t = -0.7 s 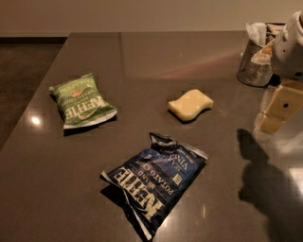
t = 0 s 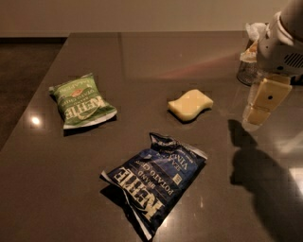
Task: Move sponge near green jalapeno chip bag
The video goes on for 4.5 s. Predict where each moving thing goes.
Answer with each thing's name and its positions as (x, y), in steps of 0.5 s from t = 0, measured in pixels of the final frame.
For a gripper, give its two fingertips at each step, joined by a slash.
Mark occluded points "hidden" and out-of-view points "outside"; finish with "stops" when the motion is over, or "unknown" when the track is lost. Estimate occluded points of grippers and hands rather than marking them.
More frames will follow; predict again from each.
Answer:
yellow sponge: (191, 105) (191, 105) (190, 105) (190, 105) (189, 105) (179, 97) (157, 91) (136, 89) (129, 88) (127, 88)
robot gripper: (249, 128)/(241, 58) (227, 124)/(219, 66) (213, 122)/(206, 74) (202, 121)/(196, 83) (191, 121)/(186, 92) (181, 111)/(176, 84) (160, 104)/(155, 79) (139, 101)/(134, 77) (132, 101)/(128, 77) (130, 101)/(126, 77)

